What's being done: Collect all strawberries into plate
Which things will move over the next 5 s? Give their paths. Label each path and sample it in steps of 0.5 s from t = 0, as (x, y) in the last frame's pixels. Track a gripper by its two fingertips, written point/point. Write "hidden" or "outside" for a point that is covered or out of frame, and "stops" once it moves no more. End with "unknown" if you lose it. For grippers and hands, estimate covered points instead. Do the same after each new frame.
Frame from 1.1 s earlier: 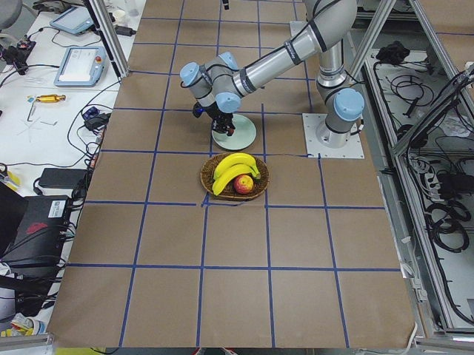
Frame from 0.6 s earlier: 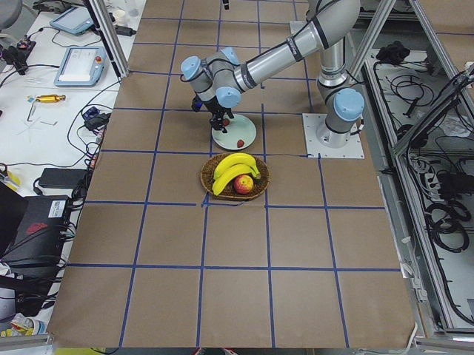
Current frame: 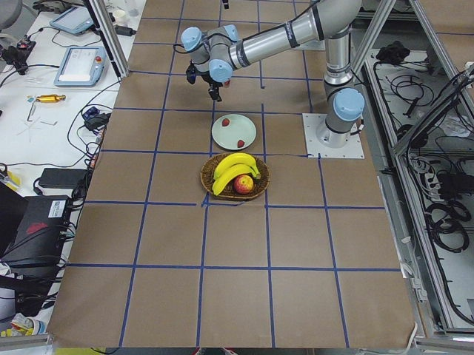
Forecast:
red strawberry: (227, 82) (227, 82) (227, 82) (227, 81) (227, 80) (226, 84) (228, 101) (228, 115) (225, 121) (221, 127) (221, 127)
robot's left gripper: (221, 101)/(221, 87) (226, 84)/(224, 71) (227, 84)/(223, 72) (228, 85)/(226, 77) (228, 85)/(227, 80) (225, 85)/(224, 80) (224, 103)/(225, 98) (229, 125)/(231, 119) (226, 130)/(229, 121) (213, 115)/(216, 101) (215, 83)/(216, 69)

